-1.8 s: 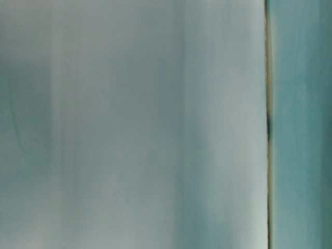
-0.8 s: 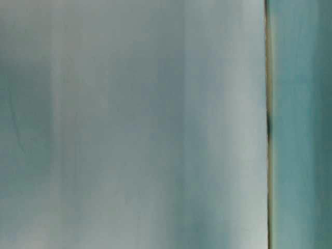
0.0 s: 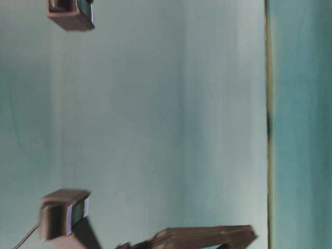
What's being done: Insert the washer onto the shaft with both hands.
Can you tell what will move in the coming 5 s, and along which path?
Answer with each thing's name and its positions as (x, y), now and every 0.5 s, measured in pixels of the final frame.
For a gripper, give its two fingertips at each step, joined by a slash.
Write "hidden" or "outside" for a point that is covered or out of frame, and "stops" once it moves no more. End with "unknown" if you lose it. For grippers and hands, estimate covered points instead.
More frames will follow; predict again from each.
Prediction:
left gripper: (256, 236)/(252, 230) (285, 220)/(281, 214) (300, 223)/(286, 212) (315, 226)/(292, 211) (327, 225)/(309, 209) (331, 225)/(331, 208) (331, 235)/(331, 210) (331, 239)/(331, 214) (331, 240)/(331, 215) (331, 240)/(331, 215) (331, 237)/(331, 216)
right gripper: outside (280, 0)/(277, 0) (294, 0)/(283, 7) (308, 0)/(288, 13) (322, 0)/(300, 17) (331, 0)/(320, 14) (331, 0)/(331, 10) (331, 0)/(331, 7) stops

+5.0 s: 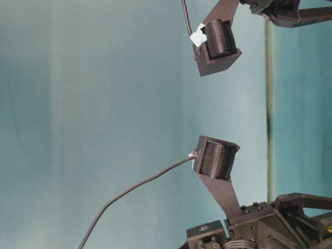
threaded metal shaft: hidden hidden hidden hidden hidden hidden hidden (321, 48) (308, 53) (313, 51) (322, 57)
silver ring washer: hidden hidden hidden hidden hidden hidden hidden (299, 210) (276, 195) (271, 185) (277, 174)
left gripper: (331, 237)/(331, 216) (331, 230)/(331, 220) (331, 230)/(331, 220) (331, 230)/(331, 220) (331, 230)/(331, 220) (331, 229)/(331, 219) (328, 221)/(326, 211) (306, 208)/(295, 201) (282, 192)/(272, 186) (276, 180)/(267, 177) (280, 168)/(273, 167)
right gripper: (331, 0)/(331, 6) (331, 0)/(331, 1) (331, 0)/(331, 1) (331, 0)/(331, 1) (331, 0)/(331, 1) (331, 2)/(331, 5) (331, 11)/(331, 18) (330, 21)/(325, 26) (323, 30)/(312, 32) (328, 30)/(318, 31) (331, 35)/(328, 37)

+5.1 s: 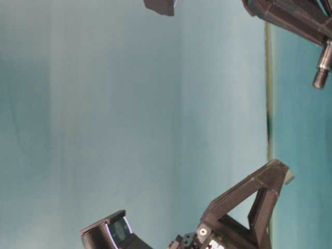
threaded metal shaft: (325, 60) (323, 69) (321, 82) (317, 91) (313, 93) (311, 94) (310, 95) (312, 95) (312, 99) (313, 102) (313, 106)
silver ring washer: (281, 172) (281, 162) (283, 151) (291, 135) (294, 129) (300, 121) (303, 113) (302, 104) (307, 103) (311, 102) (315, 100)
left gripper: (284, 165)/(276, 165) (283, 154)/(277, 154) (285, 143)/(279, 144) (292, 126)/(286, 128) (296, 119)/(290, 122) (302, 111)/(295, 115) (305, 104)/(299, 107) (305, 93)/(298, 97) (308, 91)/(302, 95) (312, 90)/(306, 94) (316, 88)/(310, 92)
right gripper: (331, 37)/(330, 40) (331, 47)/(328, 50) (331, 61)/(325, 63) (331, 73)/(321, 72) (328, 78)/(316, 76) (327, 81)/(314, 78) (326, 82)/(313, 79) (331, 83)/(318, 79) (330, 86)/(317, 82) (329, 88)/(316, 85) (328, 91)/(315, 88)

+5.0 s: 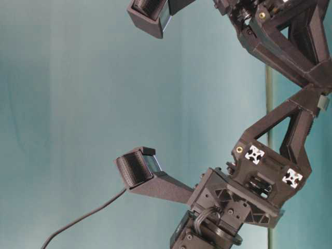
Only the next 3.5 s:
left gripper: (316, 88)/(310, 92) (315, 90)/(309, 93) (314, 92)/(308, 94) (313, 93)/(307, 95) (307, 126)/(294, 128) (295, 162)/(279, 159) (294, 170)/(279, 166) (296, 173)/(281, 170)

